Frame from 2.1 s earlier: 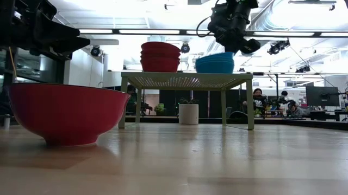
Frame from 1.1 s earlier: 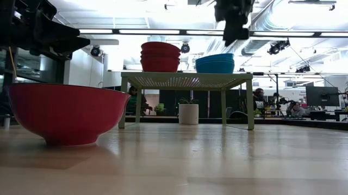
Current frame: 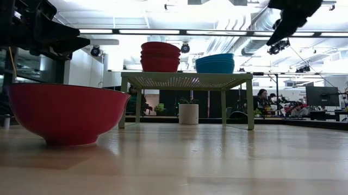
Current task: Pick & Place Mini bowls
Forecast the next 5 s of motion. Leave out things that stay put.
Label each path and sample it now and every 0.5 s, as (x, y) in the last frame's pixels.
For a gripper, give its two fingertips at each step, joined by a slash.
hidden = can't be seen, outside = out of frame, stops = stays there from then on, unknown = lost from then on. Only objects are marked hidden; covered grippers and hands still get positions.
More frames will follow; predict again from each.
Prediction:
robot's left gripper: (89, 42)/(80, 34) (89, 42)/(80, 34) (89, 42)/(80, 33) (89, 42)/(80, 34) (89, 42)/(80, 34) (90, 42)/(80, 34) (92, 55)/(83, 48) (102, 61)/(99, 48) (88, 77)/(93, 61) (84, 91)/(92, 77) (70, 115)/(75, 106)
robot's right gripper: (269, 42)/(267, 45) (268, 38)/(264, 42) (282, 31)/(275, 37) (289, 23)/(281, 30) stops

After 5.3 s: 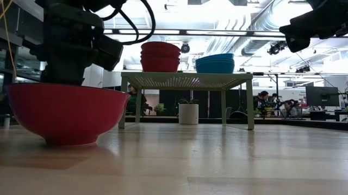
red bowl: (69, 113) (79, 95) (90, 76) (101, 55) (112, 28) (125, 20) (137, 26) (157, 33) (159, 38) (160, 42) (160, 45)
robot's left gripper: (67, 116)/(72, 106) (63, 111)/(63, 111) (76, 102)/(76, 102) (94, 58)/(94, 58) (104, 35)/(104, 34) (123, 28)/(123, 28) (129, 28)/(129, 28) (146, 37)/(147, 37) (150, 43)/(150, 43) (151, 50)/(151, 50) (150, 50)/(151, 50)

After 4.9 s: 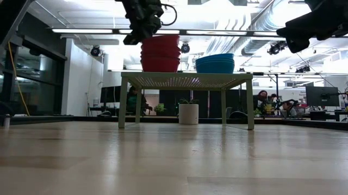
robot's left gripper: (150, 50)/(151, 50) (148, 51)/(149, 50) (151, 50)/(152, 49) (153, 52)/(157, 47) (147, 47)/(151, 44) (142, 43)/(146, 40) (122, 35)/(127, 32) (114, 41)/(120, 37) (82, 54)/(88, 47) (49, 68)/(53, 57) (0, 68)/outside

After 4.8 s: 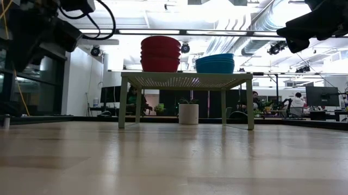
blue bowl: hidden hidden hidden hidden hidden hidden hidden (3, 95) (29, 65) (94, 37) (159, 10)
robot's left gripper: (19, 70)/(21, 57) outside outside outside outside outside outside outside (21, 98)/(21, 98) (85, 77)/(85, 77) (155, 13)/(155, 13)
robot's right gripper: (285, 26)/(277, 33) (285, 26)/(277, 33) (285, 26)/(277, 33) (285, 26)/(277, 33) (285, 26)/(277, 33) (285, 26)/(277, 33) (285, 26)/(277, 33) (285, 26)/(277, 33) (278, 33)/(272, 36) (278, 12)/(272, 22) (276, 12)/(272, 24)

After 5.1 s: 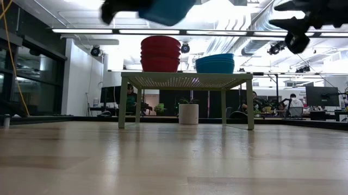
blue bowl: (167, 6) (178, 4) (183, 4) (184, 6) (184, 7) (186, 8) (188, 9) (191, 12) (192, 16) (196, 18) (201, 16)
robot's left gripper: (163, 9)/(163, 9) outside (172, 3)/(172, 3) (175, 8)/(175, 8) (176, 8)/(176, 8) (179, 6)/(179, 6) (178, 7)/(179, 7) (183, 5)/(189, 7) outside outside outside
robot's right gripper: (274, 12)/(270, 23) (242, 10)/(241, 16) outside outside outside/(202, 0) (201, 7)/(206, 7) (205, 7)/(205, 8) (204, 10)/(204, 10) (206, 12)/(206, 12) (208, 10)/(208, 10) (215, 12)/(215, 12)

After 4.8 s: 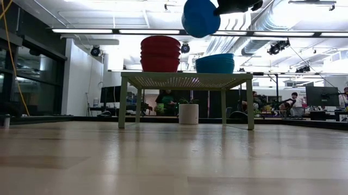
blue bowl: (201, 18) (202, 14) (212, 12) (222, 11) (220, 18) (215, 29) (214, 39) (213, 49) (213, 56) (213, 59) (213, 61)
robot's left gripper: outside outside outside outside (109, 15)/(107, 4) (105, 20)/(98, 9) (97, 24)/(88, 14) (94, 22)/(83, 12) (93, 21)/(80, 10) (94, 23)/(81, 13) (94, 24)/(82, 13)
robot's right gripper: (213, 14)/(213, 14) (215, 10)/(215, 10) (223, 9)/(223, 9) (229, 13)/(229, 13) (231, 19)/(231, 19) (221, 31)/(221, 31) (223, 48)/(223, 48) (226, 50)/(226, 50) (227, 58)/(227, 58) (226, 62)/(226, 62) (227, 46)/(233, 48)

